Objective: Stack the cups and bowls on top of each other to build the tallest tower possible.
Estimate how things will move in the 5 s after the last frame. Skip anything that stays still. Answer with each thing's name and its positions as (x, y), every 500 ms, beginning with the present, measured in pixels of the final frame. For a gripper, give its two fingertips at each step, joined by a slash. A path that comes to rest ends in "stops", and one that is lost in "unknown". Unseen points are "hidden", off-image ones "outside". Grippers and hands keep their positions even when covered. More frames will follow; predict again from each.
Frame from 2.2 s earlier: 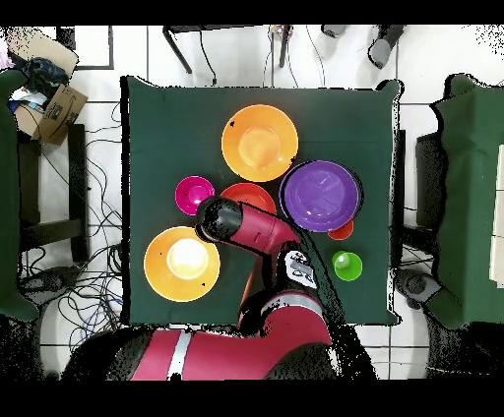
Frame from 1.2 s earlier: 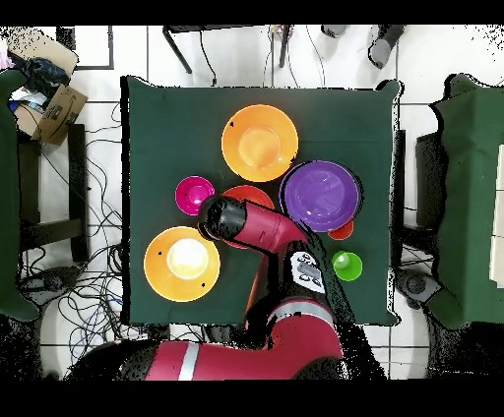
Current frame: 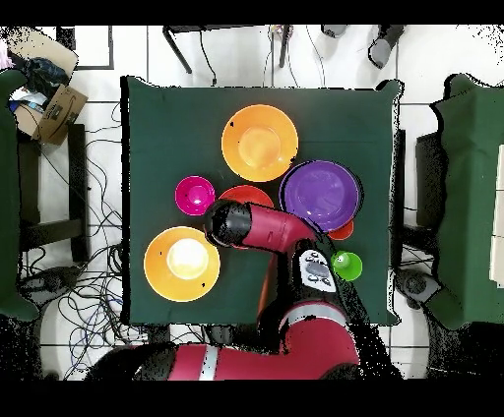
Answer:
red bowl: (246, 217) (246, 217) (246, 217) (246, 217) (245, 217) (239, 216) (234, 214) (225, 207) (212, 197) (211, 187) (212, 188)
pink cup: (194, 195) (194, 195) (194, 195) (194, 195) (194, 195) (190, 192) (186, 189) (178, 182) (168, 169) (162, 164) (161, 164)
gripper: (229, 213)/(241, 221) (223, 212)/(237, 219) (224, 206)/(238, 212) (223, 205)/(236, 212) (221, 207)/(234, 213) (217, 202)/(230, 207) (213, 197)/(226, 203) (210, 189)/(223, 194) (210, 172)/(223, 178) (206, 164)/(219, 170) (202, 170)/(215, 177)

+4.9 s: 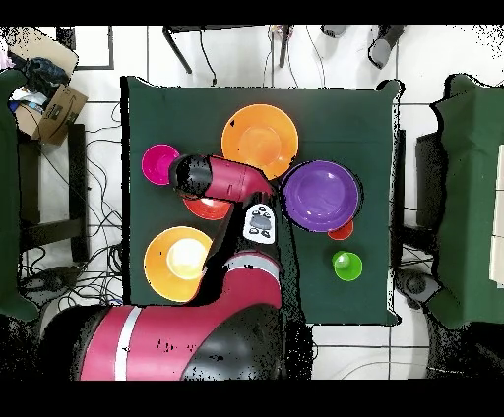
red bowl: (212, 188) (212, 188) (212, 188) (212, 188) (212, 188) (212, 188) (212, 188) (207, 187) (203, 187) (201, 185) (200, 183)
gripper: (203, 167)/(216, 174) (205, 174)/(218, 182) (208, 156)/(221, 164) (210, 126)/(223, 137) (213, 129)/(223, 141) (209, 151)/(216, 164) (209, 156)/(215, 169) (213, 154)/(219, 167) (218, 154)/(224, 168) (221, 157)/(227, 170) (225, 157)/(230, 170)

